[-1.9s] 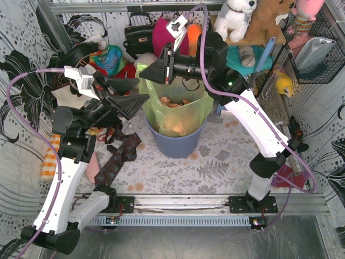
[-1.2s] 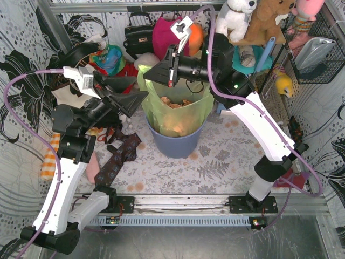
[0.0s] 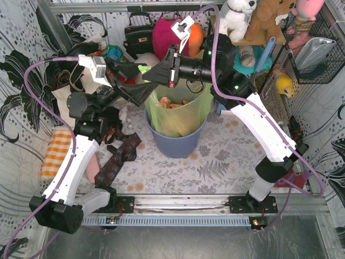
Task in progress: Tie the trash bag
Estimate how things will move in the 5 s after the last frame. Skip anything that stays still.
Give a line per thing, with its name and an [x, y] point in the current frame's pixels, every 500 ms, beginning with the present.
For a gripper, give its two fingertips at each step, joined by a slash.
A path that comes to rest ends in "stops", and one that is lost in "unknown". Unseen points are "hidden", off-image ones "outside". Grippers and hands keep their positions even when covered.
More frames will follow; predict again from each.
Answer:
blue plastic bin: [176, 125] [176, 125] [176, 125] [176, 125] [176, 125] [176, 125] [176, 125] [176, 125] [176, 125] [180, 124] [186, 125]
robot's left gripper: [146, 64]/[157, 81] [144, 56]/[156, 78] [155, 60]/[159, 80] [160, 80]/[160, 90] [161, 79]/[166, 85] [167, 87]/[172, 87] [171, 91]/[171, 91] [171, 93]/[171, 93] [171, 93]/[171, 93] [165, 79]/[165, 79] [159, 71]/[159, 71]
robot's right gripper: [142, 76]/[142, 76] [145, 72]/[145, 72] [142, 68]/[142, 68] [141, 68]/[141, 68] [139, 75]/[139, 75] [139, 73]/[139, 73] [149, 73]/[156, 67] [197, 45]/[213, 42] [203, 57]/[209, 56] [207, 52]/[207, 52] [205, 60]/[205, 60]

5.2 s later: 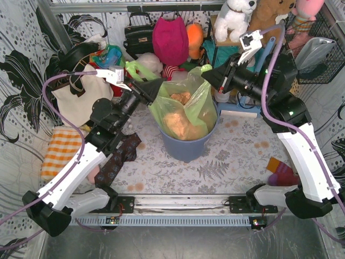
robot's left gripper: [158, 77]/[162, 78] [150, 69]/[161, 77] [157, 53]/[166, 71] [198, 64]/[206, 81] [209, 63]/[214, 84] [214, 87]/[216, 98] [213, 91]/[216, 100] [213, 86]/[216, 93] [213, 85]/[217, 92] [215, 79]/[221, 90] [219, 92]/[221, 96]
robot's right gripper: [202, 73]/[202, 73] [213, 70]/[213, 69] [211, 72]/[212, 72] [209, 71]/[209, 71] [210, 72]/[210, 72] [210, 72]/[210, 72] [211, 71]/[211, 71] [208, 65]/[222, 58] [198, 66]/[203, 62] [200, 65]/[200, 65] [203, 66]/[203, 66]

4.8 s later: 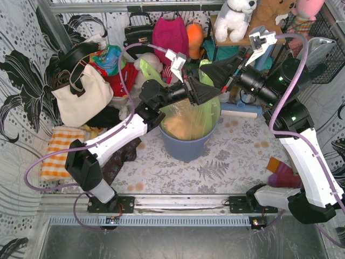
robot's left gripper: [220, 85]/[222, 89] [219, 98]/[220, 100] [209, 86]/[214, 97] [211, 75]/[216, 85] [210, 75]/[217, 89] [212, 87]/[216, 94] [215, 92]/[215, 92] [215, 93]/[216, 96] [206, 82]/[211, 96] [208, 74]/[212, 82] [211, 80]/[211, 80]
robot's right gripper: [201, 66]/[201, 66] [204, 65]/[204, 65] [203, 74]/[203, 74] [201, 75]/[201, 75] [201, 75]/[201, 75] [203, 74]/[203, 74] [201, 83]/[206, 76] [203, 86]/[204, 86] [203, 91]/[203, 91] [202, 93]/[202, 93] [200, 98]/[205, 89]

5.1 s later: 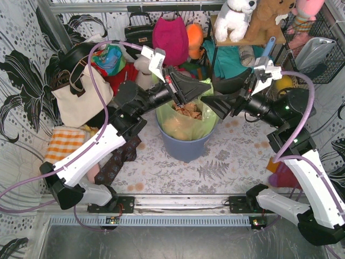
green plastic trash bag: [185, 108] [185, 112] [185, 112] [185, 112] [185, 112] [185, 112] [185, 112] [185, 108] [185, 102] [186, 97] [186, 105]
robot's left gripper: [210, 84]/[210, 84] [201, 103]/[201, 103] [199, 105]/[199, 105] [199, 106]/[199, 106] [199, 106]/[199, 106] [199, 106]/[199, 106] [200, 106]/[200, 106] [198, 93]/[198, 93] [207, 76]/[207, 76] [222, 64]/[222, 64] [210, 75]/[210, 75]
robot's right gripper: [201, 98]/[207, 85] [189, 63]/[196, 52] [164, 67]/[174, 56] [159, 65]/[170, 57] [155, 72]/[164, 65] [159, 70]/[168, 64] [163, 71]/[172, 64] [165, 64]/[165, 64] [151, 52]/[151, 52] [150, 48]/[150, 48] [167, 62]/[167, 62]

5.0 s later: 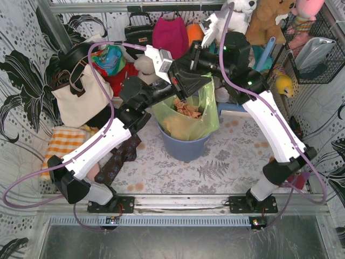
green plastic trash bag: [187, 105] [185, 105] [183, 101] [184, 98] [186, 97] [184, 104] [181, 106] [180, 109] [180, 109] stops
robot's left gripper: [209, 76]/[209, 76] [191, 73]/[191, 73] [189, 70]/[189, 70] [206, 57]/[206, 57] [219, 44]/[219, 44] [207, 71]/[207, 71] [189, 66]/[189, 66] [184, 67]/[184, 67] [178, 65]/[178, 65] [172, 65]/[172, 65] [171, 64]/[171, 64]
robot's right gripper: [169, 63]/[169, 63] [179, 59]/[179, 59] [157, 44]/[157, 44] [145, 42]/[145, 42] [144, 45]/[144, 45] [147, 56]/[147, 56] [164, 55]/[164, 55] [175, 68]/[175, 68] [181, 71]/[181, 71] [186, 76]/[186, 76] [184, 87]/[184, 87]

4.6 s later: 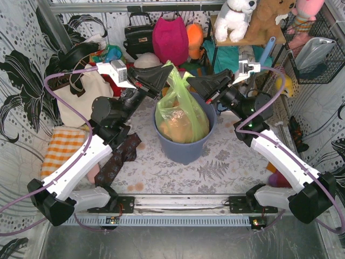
robot's left gripper: [171, 64]/[171, 64] [173, 65]/[173, 65] [176, 67]/[176, 67] [175, 70]/[175, 70] [173, 70]/[173, 70] [174, 70]/[174, 70] [176, 72]/[176, 72] [180, 76]/[180, 76] [181, 78]/[181, 78] [181, 82]/[181, 82] [181, 86]/[182, 87]
robot's right gripper: [187, 78]/[187, 78] [182, 93]/[182, 93] [180, 99]/[180, 99] [179, 103]/[179, 103] [180, 100]/[180, 100] [174, 100]/[174, 100] [165, 109]/[165, 109] [172, 106]/[172, 106] [171, 110]/[171, 110] [174, 105]/[174, 105] [184, 104]/[184, 104]

